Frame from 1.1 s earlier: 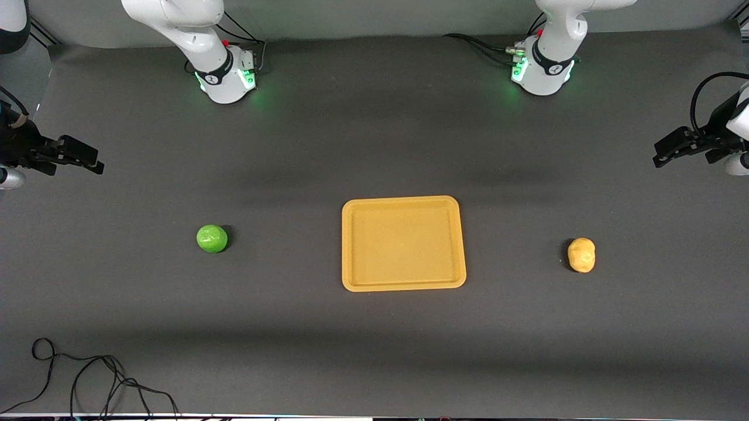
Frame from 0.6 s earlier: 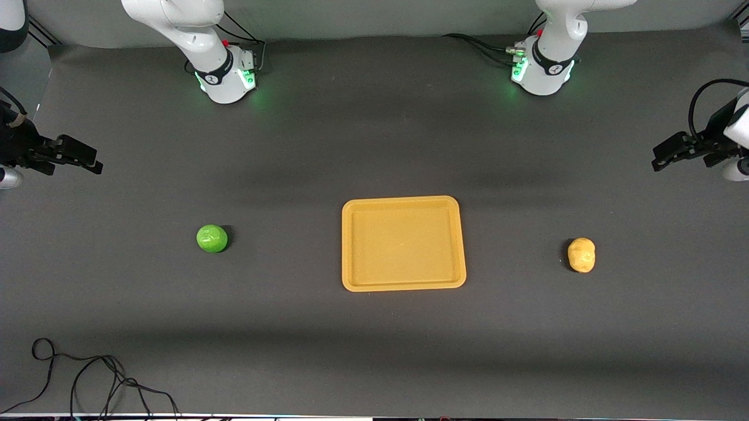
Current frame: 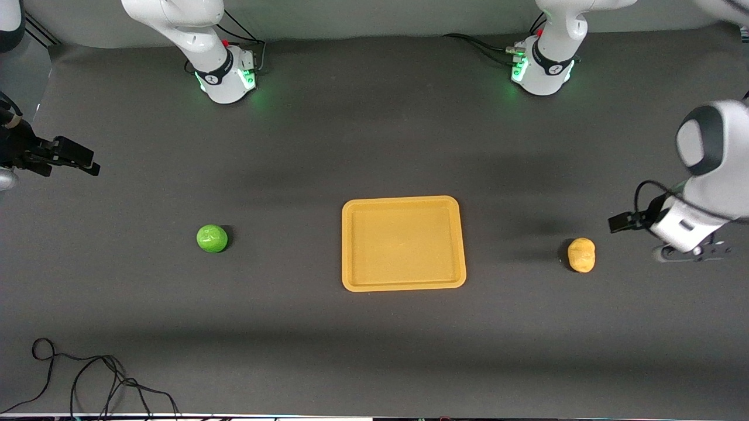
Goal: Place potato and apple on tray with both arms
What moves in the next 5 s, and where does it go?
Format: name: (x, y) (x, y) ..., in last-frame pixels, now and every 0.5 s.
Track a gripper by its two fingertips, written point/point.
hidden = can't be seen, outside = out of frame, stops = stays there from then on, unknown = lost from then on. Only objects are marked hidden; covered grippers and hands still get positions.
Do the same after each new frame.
robot's left gripper: (614, 229)/(653, 226) (580, 248)/(615, 247) (556, 256)/(588, 256) (561, 257)/(584, 257) (572, 251)/(595, 250) (518, 238)/(542, 233) (446, 238)/(467, 232) (437, 242)/(457, 237) (429, 238)/(449, 234) (426, 241)/(457, 234) (432, 248)/(463, 241)
robot's right gripper: (53, 172)/(97, 172) (76, 187)/(118, 186) (125, 211)/(162, 208) (156, 221)/(190, 218) (181, 230)/(212, 227) (189, 231)/(219, 229) (193, 236)/(221, 233) (195, 240)/(223, 238) (197, 242)/(220, 240) (182, 242)/(207, 240) (206, 243)/(233, 241)

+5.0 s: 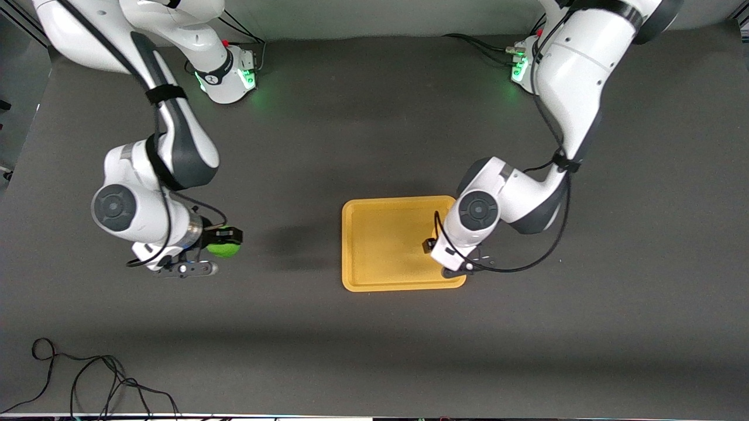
green apple: (224, 241) (288, 237) (365, 233) (388, 239) stops
robot's left gripper: (435, 249)/(466, 242) (528, 249)/(568, 240) (612, 220)/(659, 217) (660, 181)/(709, 179) (657, 178)/(706, 177) (654, 180)/(704, 179) (653, 182)/(702, 181) stops
robot's right gripper: (211, 243)/(238, 241) (275, 238)/(302, 237) (353, 234)/(380, 231) (374, 239)/(399, 238) (378, 243)/(403, 243) (378, 242)/(402, 242) (376, 243)/(406, 243) (372, 252)/(405, 252) (300, 251)/(337, 255) (193, 221)/(235, 224) (87, 191)/(128, 198)

